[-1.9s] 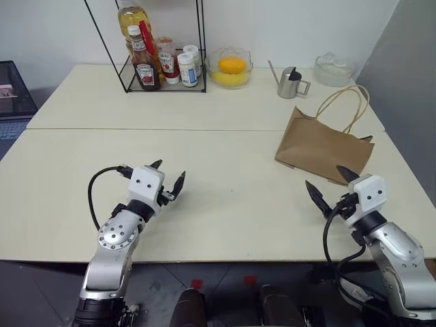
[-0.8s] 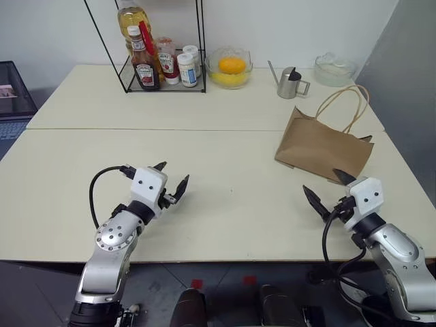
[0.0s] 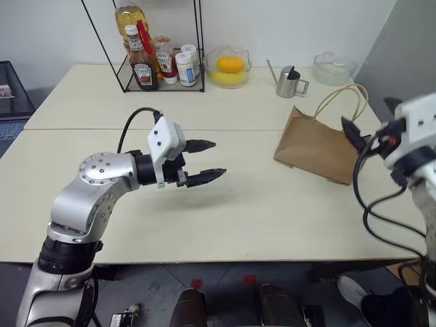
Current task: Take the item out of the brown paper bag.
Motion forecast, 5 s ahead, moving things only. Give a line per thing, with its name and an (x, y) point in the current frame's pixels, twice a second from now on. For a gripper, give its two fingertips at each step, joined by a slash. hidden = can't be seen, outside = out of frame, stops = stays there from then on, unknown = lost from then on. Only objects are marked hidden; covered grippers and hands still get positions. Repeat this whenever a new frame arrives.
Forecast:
brown paper bag: (325, 144) (325, 144) (325, 144) (323, 141) (303, 130) (251, 125) (223, 127) (218, 130) (211, 133) (209, 137) (210, 141)
left gripper: (217, 144)/(227, 170) (227, 144)/(236, 170) (224, 148)/(233, 173) (208, 151)/(219, 175) (183, 163)/(195, 183) (159, 173)/(174, 190) (145, 173)/(161, 189) (141, 170)/(158, 185) (143, 167)/(160, 183) (144, 165)/(161, 181) (147, 164)/(164, 180)
right gripper: (341, 117)/(384, 99) (343, 104)/(371, 92) (349, 97)/(359, 92) (338, 87)/(340, 84) (307, 67)/(309, 63) (247, 54)/(249, 51) (209, 61)/(211, 58) (201, 67)/(203, 64) (195, 68)/(197, 65) (191, 75)/(193, 72) (192, 85)/(198, 76)

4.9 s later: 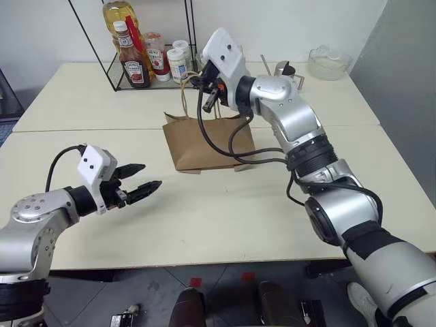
brown paper bag: (210, 140) (212, 141) (213, 142) (215, 142) (217, 142) (218, 142) (219, 145) (216, 155) (218, 181) (219, 187) (219, 187)
left gripper: (146, 166)/(162, 181) (153, 156)/(169, 174) (147, 138)/(166, 158) (138, 115)/(160, 136) (155, 100)/(168, 114) (175, 99)/(179, 104) (188, 113)/(190, 116) (193, 142)/(195, 146) (194, 176)/(196, 179) (200, 195)/(197, 203) (206, 211)/(198, 224)
right gripper: (189, 81)/(193, 76) (204, 100)/(217, 76) (226, 124)/(242, 93) (253, 157)/(268, 125) (264, 170)/(284, 141) (266, 174)/(291, 146) (269, 185)/(294, 157) (275, 197)/(297, 167) (275, 203)/(295, 172) (271, 219)/(286, 184) (265, 237)/(277, 198)

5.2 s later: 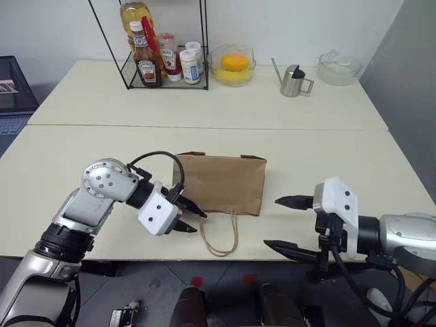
brown paper bag: (219, 187) (219, 187) (219, 187) (219, 185) (220, 182) (221, 182) (223, 176) (221, 174) (223, 173) (223, 166) (224, 166)
left gripper: (207, 217)/(198, 231) (217, 216)/(208, 229) (228, 219)/(225, 223) (230, 204)/(229, 207) (231, 191)/(231, 195) (233, 189)/(232, 193) (233, 166)/(232, 169) (235, 125)/(235, 128) (236, 111)/(236, 114) (243, 113)/(242, 116) (244, 111)/(244, 114)
right gripper: (264, 240)/(275, 201) (260, 241)/(271, 201) (261, 245)/(271, 204) (250, 256)/(252, 217) (232, 262)/(224, 228) (223, 245)/(219, 230) (227, 239)/(225, 236) (232, 241)/(230, 238) (243, 243)/(241, 240) (240, 234)/(236, 215) (254, 217)/(260, 193)

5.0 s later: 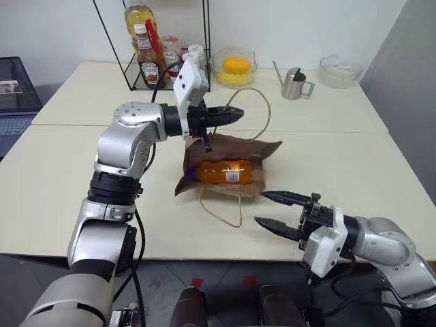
brown paper bag: (224, 166) (223, 168) (223, 168) (226, 174) (227, 175) (225, 174) (224, 169) (221, 162) (220, 157) (222, 154) (225, 151)
orange soda bottle: (222, 172) (222, 174) (222, 174) (221, 177) (220, 178) (222, 178) (227, 175) (218, 171) (225, 155) (247, 125) (307, 144)
right gripper: (254, 217)/(260, 193) (219, 184)/(221, 157) (204, 183)/(208, 159) (210, 192)/(211, 168) (208, 189)/(209, 168) (211, 189)/(213, 168) (219, 187)/(221, 166) (215, 182)/(217, 157) (222, 171)/(229, 137) (244, 148)/(258, 105) (295, 160)/(311, 127)

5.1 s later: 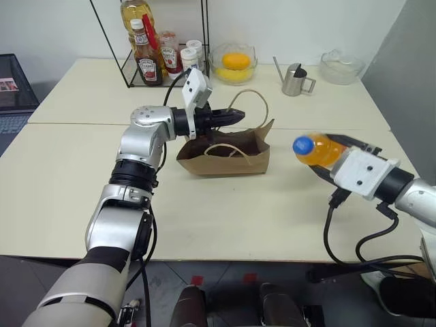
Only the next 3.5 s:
brown paper bag: (225, 151) (226, 153) (226, 151) (226, 147) (225, 142) (227, 136) (230, 132) (234, 133)
orange soda bottle: (321, 151) (327, 179) (326, 179) (326, 180) (326, 180) (324, 180) (325, 180) (329, 181)
left gripper: (245, 113)/(245, 116) (246, 104)/(245, 107) (239, 97)/(242, 104) (232, 87)/(238, 98) (222, 75)/(236, 96) (211, 62)/(228, 91) (184, 83)/(204, 110) (141, 157)/(167, 174)
right gripper: (307, 163)/(323, 134) (317, 188)/(315, 170) (303, 183)/(307, 155) (286, 177)/(298, 139) (278, 169)/(295, 128) (278, 165)/(296, 125) (284, 168)/(306, 134) (302, 174)/(333, 151)

